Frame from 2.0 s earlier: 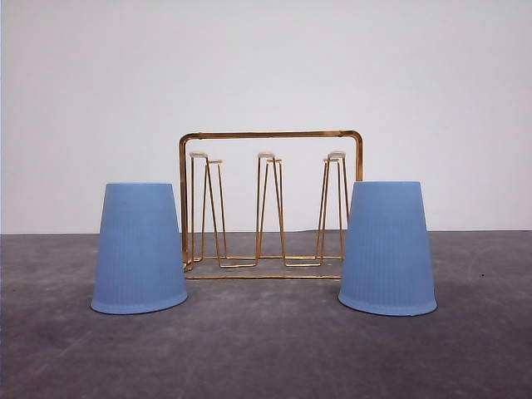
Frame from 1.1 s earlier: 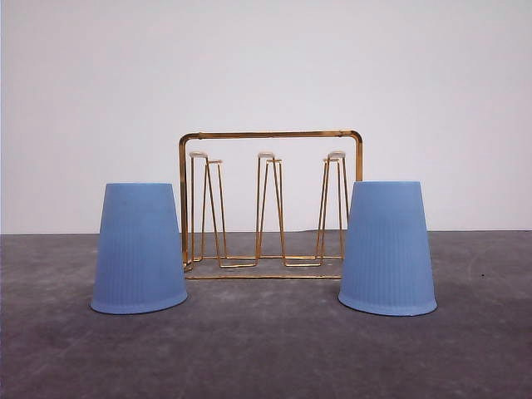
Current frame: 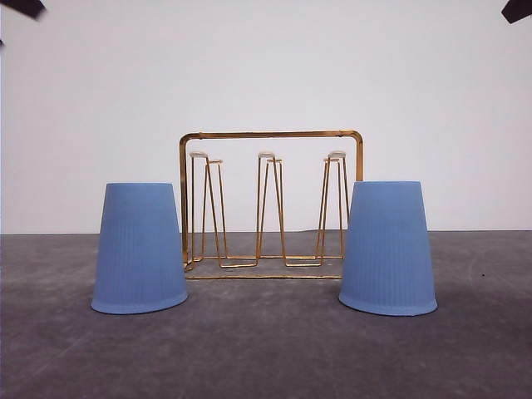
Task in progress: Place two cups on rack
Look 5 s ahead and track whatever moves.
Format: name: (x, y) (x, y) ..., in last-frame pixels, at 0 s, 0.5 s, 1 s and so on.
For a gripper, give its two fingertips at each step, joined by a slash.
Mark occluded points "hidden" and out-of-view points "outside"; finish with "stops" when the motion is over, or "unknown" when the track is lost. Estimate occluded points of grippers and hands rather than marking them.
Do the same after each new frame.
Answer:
blue ribbed cup: (139, 249) (139, 249) (138, 248) (160, 174) (182, 101) (195, 167) (198, 198) stops
blue ribbed cup: (387, 249) (387, 249) (387, 249) (387, 249) (387, 249) (387, 249) (387, 249) (387, 249) (387, 249) (393, 245) (376, 224)
robot's left gripper: (18, 45)/(48, 19) (148, 157)/(185, 148) (151, 245)/(176, 243) (147, 154)/(172, 146) (185, 66)/(208, 58) (201, 192)/(227, 189) (176, 168)/(213, 159) (124, 135)/(161, 111) (16, 121)/(62, 88) (9, 104)/(55, 67) (8, 104)/(55, 67)
robot's right gripper: (498, 3)/outside (498, 2)/outside (498, 3)/outside (498, 2)/outside (498, 2)/outside (503, 8)/outside (502, 7)/outside (486, 20)/(523, 44) (389, 114)/(423, 131) (361, 236)/(386, 243) (357, 85)/(379, 99)

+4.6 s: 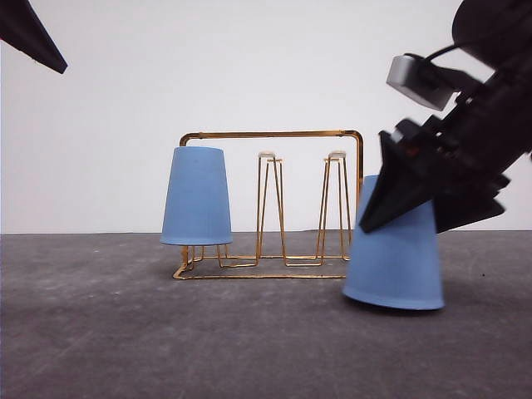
blue ribbed cup: (395, 244) (370, 217) (344, 191) (336, 196) stops
robot's left gripper: (9, 104)/(55, 67) (8, 105)/(55, 67) (8, 104)/(55, 67) (8, 105)/(55, 66) (7, 105)/(55, 67) (3, 111)/(51, 73) (6, 108)/(49, 74) (36, 80)/(36, 80) (15, 53)/(15, 53) outside outside
robot's right gripper: (365, 231)/(387, 238) (353, 61)/(375, 75) (317, 103)/(337, 110) (303, 191)/(338, 198) (338, 87)/(375, 105) (419, 40)/(459, 62) (484, 114)/(529, 135) (505, 121)/(507, 122) (505, 121)/(507, 122) (505, 121)/(507, 122) (500, 112)/(503, 113)

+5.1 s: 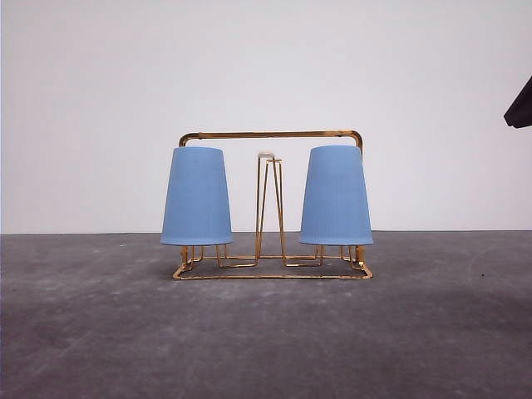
robot's right gripper: (499, 110)/(502, 111) (518, 91)/(521, 92) outside outside stops

